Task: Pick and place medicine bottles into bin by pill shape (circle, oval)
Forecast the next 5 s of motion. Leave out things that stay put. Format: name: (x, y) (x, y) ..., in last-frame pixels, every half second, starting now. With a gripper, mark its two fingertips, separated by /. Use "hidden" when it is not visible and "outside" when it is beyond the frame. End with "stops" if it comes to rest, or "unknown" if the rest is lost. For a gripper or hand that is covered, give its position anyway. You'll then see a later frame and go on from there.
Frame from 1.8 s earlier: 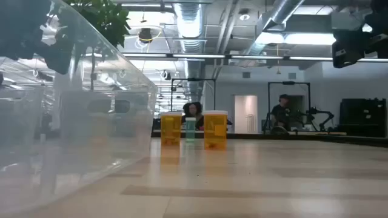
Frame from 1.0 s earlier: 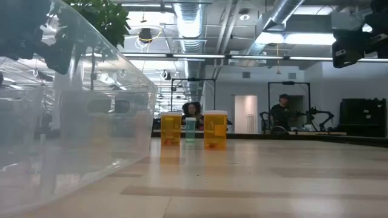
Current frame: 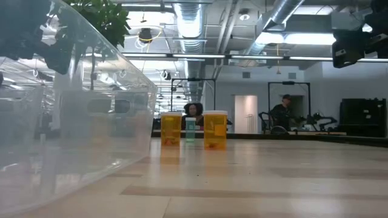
left gripper: (63, 73)/(68, 40) (61, 79)/(68, 46) (61, 75)/(68, 43) (62, 59)/(75, 36) (77, 57)/(97, 47) (96, 83)/(114, 79) (92, 100)/(116, 101) (96, 107)/(121, 107) (99, 114)/(126, 114) (99, 114)/(126, 114) (124, 90)/(137, 89)
right gripper: (336, 67)/(334, 33) (337, 64)/(334, 23) (337, 62)/(332, 17) (337, 61)/(330, 16) (336, 61)/(327, 18) (336, 62)/(325, 21) stops

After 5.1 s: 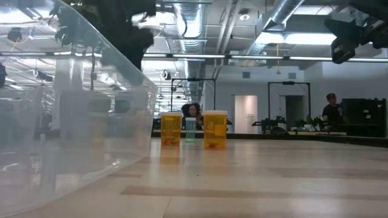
left gripper: (129, 85)/(139, 84) outside outside outside outside outside (12, 21)/(30, 29) (16, 29)/(36, 36) (20, 29)/(41, 35) (22, 28)/(43, 35) (22, 30)/(44, 37)
right gripper: (336, 62)/(324, 22) (336, 64)/(324, 25) (336, 67)/(324, 28) (336, 68)/(324, 30) (336, 68)/(324, 31) stops

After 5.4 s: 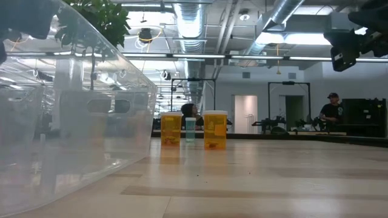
left gripper: (23, 31)/(44, 38) (23, 25)/(44, 32) (10, 40)/(24, 42) (50, 50)/(61, 50) (116, 54)/(129, 55) (127, 79)/(140, 80) (128, 93)/(142, 93) (125, 97)/(141, 97) (124, 102)/(140, 102) (122, 107)/(139, 107) (122, 110)/(140, 110)

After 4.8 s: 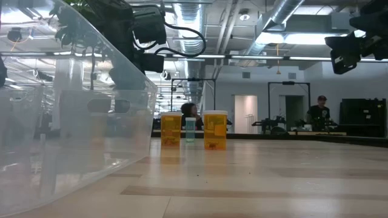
orange pill bottle with white cap: (135, 126) (135, 126) (135, 126) (135, 126) (135, 126) (141, 98) (135, 44) (111, 7) (99, 48) (100, 116) (113, 118)
left gripper: (122, 107)/(139, 107) (123, 115)/(142, 115) (123, 115)/(142, 115) (129, 114)/(140, 114) (129, 114)/(140, 114) (135, 85)/(146, 86) (140, 54)/(151, 56) outside (93, 22)/(107, 23) (100, 95)/(117, 95) (113, 100)/(128, 98)

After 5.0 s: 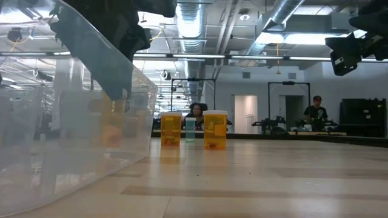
left gripper: (113, 100)/(128, 98) (117, 99)/(132, 97) (115, 104)/(130, 102) (114, 100)/(130, 99) (115, 82)/(133, 85) (130, 16)/(143, 21) (139, 73)/(152, 76) (128, 98)/(146, 98) (130, 114)/(148, 111) (135, 116)/(149, 115) (138, 116)/(150, 115)

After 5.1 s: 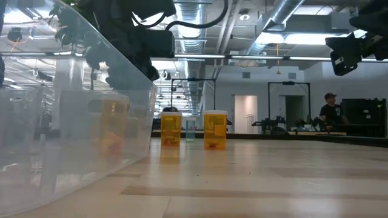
pink pill bottle: (144, 127) (161, 78) hidden hidden hidden hidden hidden hidden hidden hidden hidden
left gripper: (138, 116)/(150, 115) (156, 60)/(164, 61) outside outside outside outside outside outside outside outside outside

